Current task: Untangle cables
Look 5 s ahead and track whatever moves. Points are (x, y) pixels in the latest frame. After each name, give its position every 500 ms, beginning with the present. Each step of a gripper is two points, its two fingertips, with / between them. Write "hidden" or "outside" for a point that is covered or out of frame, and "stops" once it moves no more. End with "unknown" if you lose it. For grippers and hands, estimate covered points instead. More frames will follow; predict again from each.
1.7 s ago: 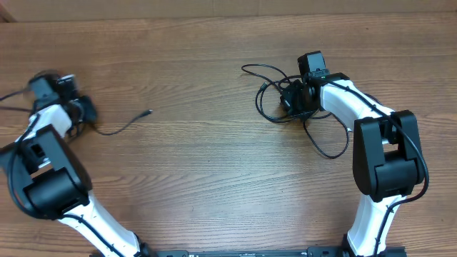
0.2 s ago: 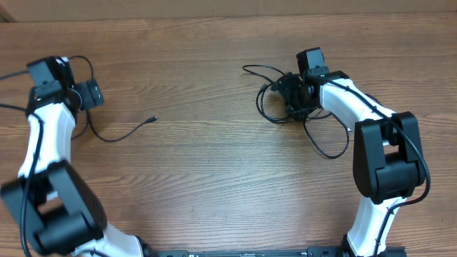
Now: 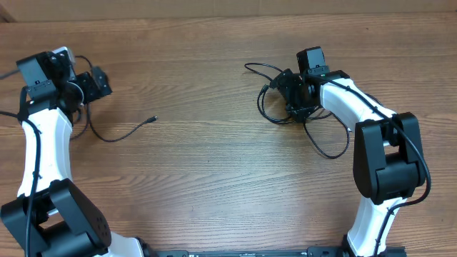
robot's left gripper: (79, 92)/(110, 79) (91, 98)/(119, 84) stops

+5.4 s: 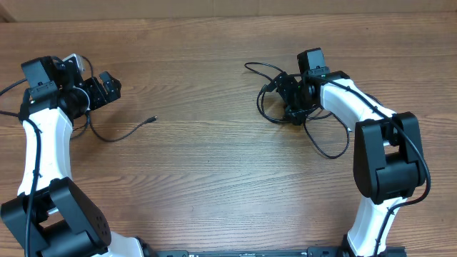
robot's right gripper: (266, 94)/(285, 117) (277, 114)/(277, 114) (283, 124)/(284, 124) (288, 103)/(314, 123) (300, 106)/(325, 129) (300, 108)/(322, 132) (306, 117)/(318, 129) (308, 118)/(316, 126) (314, 121)/(314, 121) stops

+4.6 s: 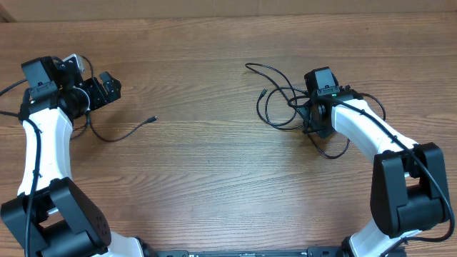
black cable with black plugs: (304, 122) (304, 122) (303, 122) (303, 122) (302, 123) (302, 124) (295, 119) (278, 143) (274, 191) stops
robot's right gripper: (314, 121)/(314, 121) (311, 121)/(311, 121) (307, 120)/(307, 120) (307, 120)/(307, 120) (307, 120)/(307, 120) (304, 121)/(304, 121) (304, 95)/(304, 95) (310, 103)/(310, 103) (278, 104)/(278, 104) (259, 105)/(259, 105) (279, 114)/(279, 114)

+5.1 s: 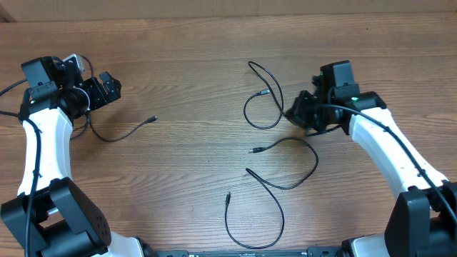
robot's left gripper: (92, 99)/(120, 84) (92, 99)/(120, 84) (92, 99)/(120, 84) (92, 99)/(120, 84) (92, 99)/(120, 84) (83, 102)/(113, 87) (79, 91)/(106, 73) (117, 101)/(127, 72) (147, 120)/(167, 97) (187, 126)/(216, 114) (221, 132)/(251, 129)
robot's right gripper: (288, 116)/(289, 116) (323, 118)/(333, 127) (320, 114)/(345, 136) stops

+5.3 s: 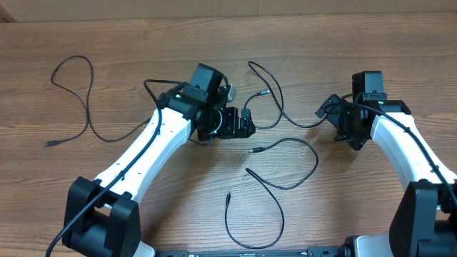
black cable with black plugs: (274, 191) (274, 191) (274, 191) (274, 191) (275, 191) (248, 174) (181, 133) (114, 91) (111, 104) stops
robot's left gripper: (223, 134)/(253, 130) (253, 145)/(253, 145) (248, 158)/(257, 160) (231, 171)/(249, 167) (247, 173)/(258, 169) (238, 164)/(238, 164) (167, 16)/(167, 16) (93, 46)/(93, 46) (80, 110)/(80, 110) (63, 116)/(90, 96) (102, 87)/(124, 61)

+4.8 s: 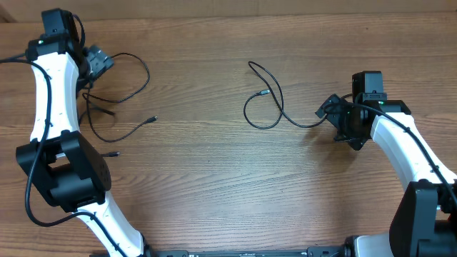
robot's left gripper: (84, 90)/(109, 65) (107, 85)/(128, 59) (108, 85)/(129, 59) (108, 85)/(129, 59) (108, 84)/(128, 58) (112, 99)/(133, 71) (135, 113)/(161, 94) (166, 123)/(195, 111) (194, 125)/(223, 121) (202, 121)/(231, 118) (203, 121)/(231, 118)

